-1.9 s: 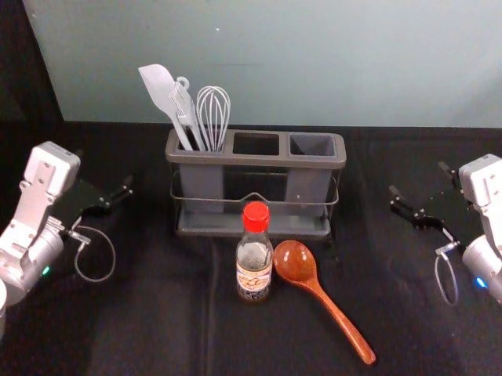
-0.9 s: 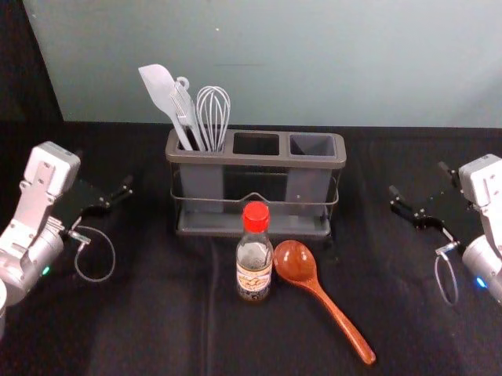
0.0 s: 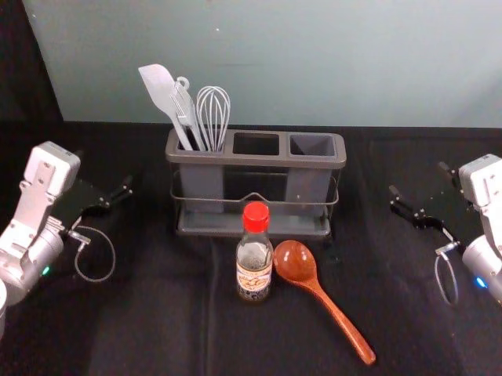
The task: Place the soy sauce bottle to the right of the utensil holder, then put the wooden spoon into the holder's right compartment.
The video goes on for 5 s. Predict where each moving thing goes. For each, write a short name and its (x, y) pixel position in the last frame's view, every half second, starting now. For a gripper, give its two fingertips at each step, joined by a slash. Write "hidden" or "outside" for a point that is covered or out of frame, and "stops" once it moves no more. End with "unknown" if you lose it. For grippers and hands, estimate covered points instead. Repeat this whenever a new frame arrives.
robot's right gripper: (392, 192)/(438, 168) (399, 179)/(447, 154) (411, 187)/(460, 161) (370, 225)/(409, 186) (319, 254)/(350, 207) (284, 251)/(312, 206) (249, 245)/(274, 200) (235, 242)/(260, 198) (235, 240)/(259, 197) (240, 230)/(254, 205) (243, 226)/(253, 209)

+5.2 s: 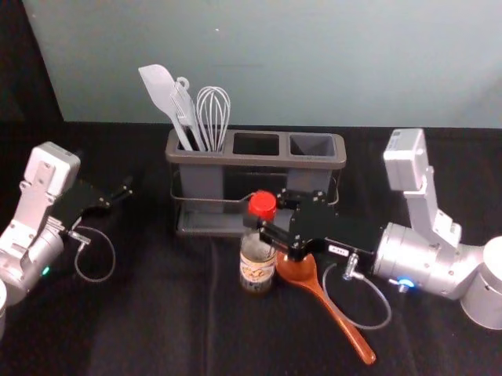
soy sauce bottle with red cap: (259, 244) (326, 233) (394, 218) (400, 193) (383, 180) (370, 177) stops
robot's right gripper: (247, 218)/(257, 200) (306, 203)/(319, 185) (407, 191)/(423, 178) (400, 161)/(415, 151) (373, 140)/(388, 131) (364, 145)/(378, 136) (363, 147)/(378, 138) (356, 152)/(384, 135) (352, 155)/(389, 132) (361, 136)/(401, 112) (322, 145)/(360, 108)

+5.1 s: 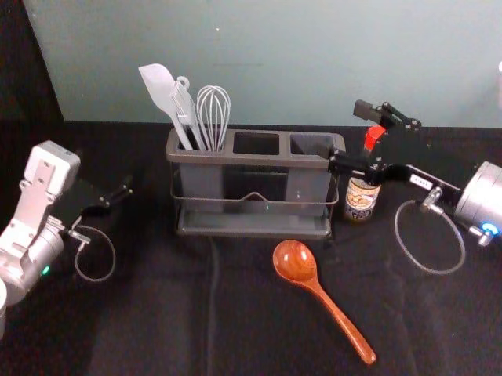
wooden spoon: (320, 295) (320, 295) (320, 295) (320, 295) (320, 295) (320, 296) (319, 296) (319, 296) (319, 296) (319, 296) (309, 267)
robot's right gripper: (318, 149)/(355, 112) (262, 219)/(292, 178) (252, 256)/(287, 221) (275, 278)/(311, 247) (282, 280)/(319, 250) (273, 279)/(309, 250) (270, 279)/(305, 250) (271, 280)/(306, 250) (271, 279)/(306, 249) (274, 277)/(303, 252) (263, 251)/(293, 224)

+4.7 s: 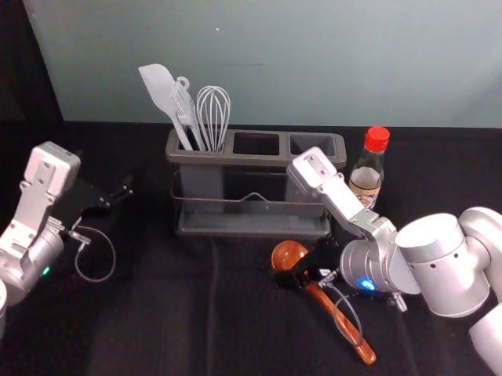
wooden spoon: (319, 296) (308, 238) (316, 149) (322, 74) (313, 55) (300, 60) (300, 73) (307, 81) (315, 90) (317, 102) (314, 118)
robot's right gripper: (274, 277)/(303, 252) (258, 220)/(291, 192) (277, 116)/(321, 87) (283, 44)/(330, 13) (274, 21)/outside (260, 30)/(302, 2) (259, 44)/(300, 16) (272, 53)/(314, 25) (287, 62)/(329, 35) (292, 72)/(334, 46) (287, 88)/(327, 64)

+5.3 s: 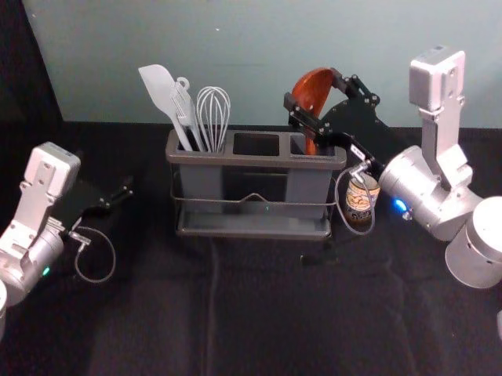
wooden spoon: (312, 129) (311, 144) (313, 153) (314, 156) (318, 161) (323, 158) stops
robot's right gripper: (287, 100)/(327, 77) (290, 118)/(329, 95) (293, 126)/(333, 104) (294, 129)/(333, 107) (290, 132)/(337, 105) (301, 107)/(354, 78) (353, 107)/(417, 81) (410, 173)/(474, 156) (404, 219)/(458, 205) (394, 227)/(444, 213) (394, 227)/(445, 212)

